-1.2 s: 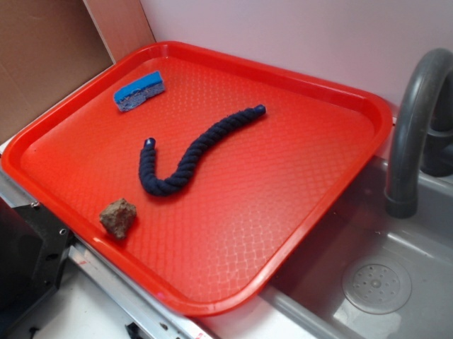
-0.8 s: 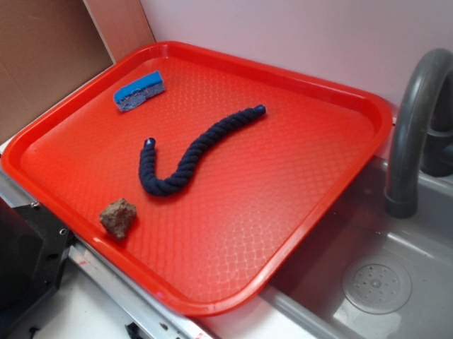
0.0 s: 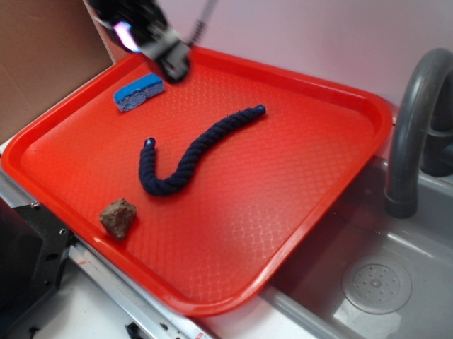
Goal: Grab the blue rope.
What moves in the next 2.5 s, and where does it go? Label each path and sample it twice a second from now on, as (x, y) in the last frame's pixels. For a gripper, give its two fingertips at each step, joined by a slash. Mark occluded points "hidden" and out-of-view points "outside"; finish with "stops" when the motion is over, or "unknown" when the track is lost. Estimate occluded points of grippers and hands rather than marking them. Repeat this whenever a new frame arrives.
dark blue rope: (193, 153) (193, 153) (194, 153) (194, 153) (187, 160) (170, 145)
robot's right gripper: (147, 50)/(181, 71) (203, 98)/(239, 120) (210, 114)/(245, 137) (224, 120)/(258, 141) (224, 129)/(240, 140) (204, 118)/(215, 129)

